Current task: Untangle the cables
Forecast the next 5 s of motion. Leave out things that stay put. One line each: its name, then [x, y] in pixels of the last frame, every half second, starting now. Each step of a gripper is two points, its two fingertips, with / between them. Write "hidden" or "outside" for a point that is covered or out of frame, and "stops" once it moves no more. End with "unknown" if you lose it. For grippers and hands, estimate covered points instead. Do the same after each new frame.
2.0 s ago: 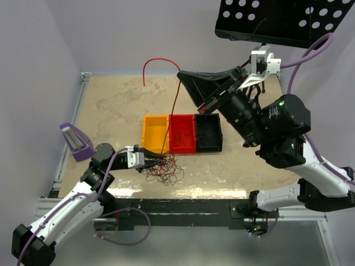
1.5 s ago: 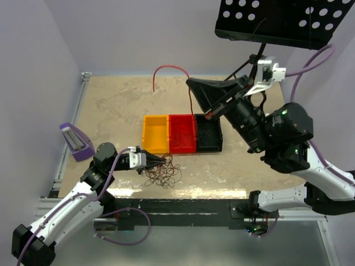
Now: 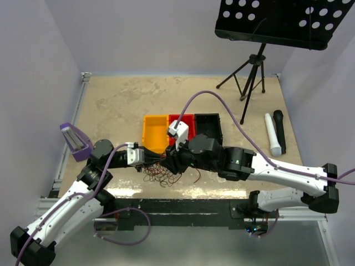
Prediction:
red cable: [169, 171] [169, 170] [168, 169] [169, 166] [168, 168] [170, 164] [175, 158] [179, 151] [177, 151] [170, 160] [175, 164]
long thin black cable: [162, 175] [161, 175] [161, 175] [164, 174] [162, 177] [166, 175] [171, 173] [175, 170] [174, 172] [167, 178] [168, 178]
short thin black cable: [162, 175] [161, 175] [161, 175] [164, 174] [162, 177] [166, 175] [171, 173] [175, 170] [174, 172] [167, 178] [168, 178]
thin dark cable: [162, 175] [161, 175] [161, 175] [164, 174] [162, 177] [166, 175] [171, 173] [175, 170] [174, 172] [167, 178] [168, 178]
robot's left gripper: [166, 157]/[166, 158] [166, 158]/[166, 159] [166, 158]/[166, 159] [165, 153]/[166, 162] [165, 154]/[166, 161] [165, 152]/[166, 160] [165, 160]/[165, 162] [163, 153]/[164, 172] [160, 138]/[164, 164] [163, 141]/[165, 153] [165, 151]/[165, 152]
robot's right gripper: [161, 162]/[165, 158] [163, 159]/[168, 154] [166, 159]/[168, 157] [167, 153]/[167, 153] [164, 154]/[164, 154] [170, 138]/[170, 138] [199, 106]/[199, 106] [190, 105]/[190, 105] [170, 127]/[170, 127] [162, 136]/[162, 136] [163, 134]/[163, 134]

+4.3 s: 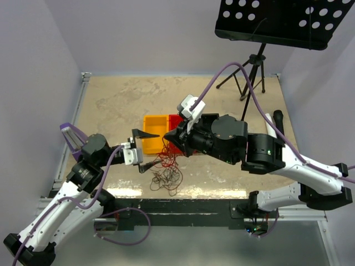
red cable: [168, 157] [173, 162] [176, 166] [178, 174] [178, 183] [178, 183] [178, 183] [178, 183] [178, 182] [183, 175] [181, 179]
long thin black cable: [166, 178] [168, 178] [168, 177] [169, 175] [171, 172] [171, 172] [171, 172] [171, 172] [172, 171] [176, 164] [169, 164]
short thin black cable: [166, 178] [168, 178] [168, 177] [168, 176] [169, 175] [169, 175] [169, 175] [169, 175] [169, 174] [173, 169] [168, 170]
robot's left gripper: [160, 136]/[163, 159] [165, 151]/[165, 151] [164, 150]/[164, 151] [161, 146]/[163, 166] [160, 144]/[163, 160] [160, 149]/[162, 162] [160, 151]/[162, 164] [160, 151]/[162, 164] [160, 150]/[162, 163] [159, 135]/[165, 155] [162, 134]/[168, 158]
robot's right gripper: [165, 134]/[165, 134] [160, 136]/[160, 136] [174, 130]/[174, 130] [188, 116]/[188, 116] [169, 160]/[172, 156] [171, 168]/[177, 164] [175, 155]/[181, 152] [176, 155]/[179, 153] [175, 149]/[175, 149] [174, 129]/[174, 129] [168, 125]/[168, 125]

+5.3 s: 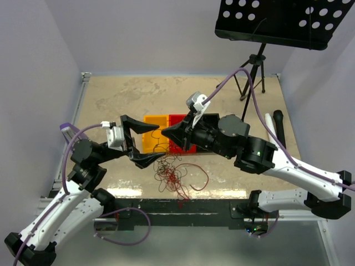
red cable: [180, 181] [174, 180] [172, 174] [175, 176] [178, 179] stops
long thin black cable: [166, 165] [156, 167] [152, 148] [168, 135] [185, 121] [232, 106] [263, 100] [230, 103] [210, 108] [201, 98] [183, 101]
short thin black cable: [166, 171] [156, 170] [151, 167] [157, 169] [163, 171] [176, 162] [253, 144] [219, 161] [182, 163] [212, 161] [167, 169]
thin dark cable: [168, 177] [161, 177] [158, 174] [160, 176] [163, 178] stops
robot's left gripper: [159, 126]/[166, 151] [166, 142]/[166, 147] [166, 151]/[166, 154] [166, 159]/[166, 162] [165, 163]/[165, 166] [165, 163]/[165, 166] [165, 161]/[165, 167] [165, 149]/[167, 171] [165, 144]/[168, 167] [170, 152]/[172, 174] [173, 160]/[175, 181]
robot's right gripper: [162, 131]/[162, 131] [140, 136]/[140, 136] [149, 100]/[149, 100] [175, 79]/[175, 79] [210, 55]/[210, 55] [277, 28]/[277, 28] [293, 22]/[293, 22] [257, 15]/[257, 15] [252, 11]/[252, 11] [203, 11]/[203, 11] [208, 9]/[208, 9]

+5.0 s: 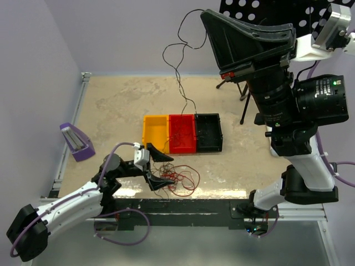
long thin black cable: [182, 101] [201, 112] [212, 117] [192, 100] [189, 97] [228, 94] [255, 91] [264, 90] [281, 89] [311, 99] [272, 94]
short thin black cable: [165, 169] [188, 169] [205, 173] [180, 171] [170, 166] [165, 165] [160, 164] [154, 161] [148, 159] [141, 155] [142, 139]
robot's left gripper: [173, 159]/[175, 180] [173, 174]/[173, 176] [173, 162]/[174, 184] [176, 163]/[176, 186] [178, 175]/[177, 178] [173, 175]/[173, 176] [169, 174]/[169, 176] [165, 172]/[165, 173] [157, 168]/[157, 168] [149, 163]/[149, 163] [155, 143]/[155, 143]
robot's right gripper: [207, 9]/[207, 9] [230, 2]/[230, 2] outside [224, 1]/[224, 1] [217, 2]/[217, 2] outside outside outside outside outside outside

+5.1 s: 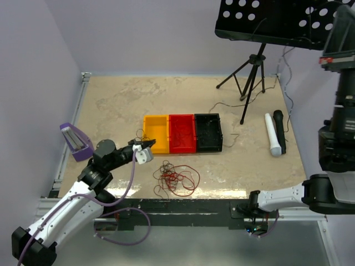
long thin black cable: [266, 93] [222, 102] [206, 87] [208, 88] [214, 96] [217, 98] [218, 100] [211, 102] [205, 108] [212, 96] [217, 98]
short thin black cable: [142, 136] [142, 132] [145, 136] [147, 138] [147, 139] stops
robot's right gripper: [342, 2]/[342, 2] [237, 16]/[237, 16] [221, 19]/[221, 19] [226, 18]/[226, 18] [224, 33]/[224, 33] [229, 37]/[229, 37] [230, 42]/[230, 42] [226, 44]/[226, 44] [212, 60]/[212, 60] [229, 33]/[229, 33] [240, 35]/[240, 35]

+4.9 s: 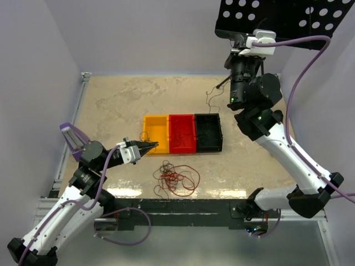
long thin black cable: [216, 97] [229, 105] [240, 101] [234, 103] [226, 104] [230, 92] [219, 100] [209, 106] [206, 115] [220, 117] [217, 121]
robot's right gripper: [239, 34]/[239, 34] [261, 39]/[261, 39] [266, 34]/[266, 34] [259, 28]/[259, 28] [234, 50]/[234, 50] [255, 26]/[255, 26] [236, 37]/[236, 37] [218, 58]/[218, 58] [215, 72]/[215, 72] [237, 80]/[237, 80] [231, 87]/[231, 87]

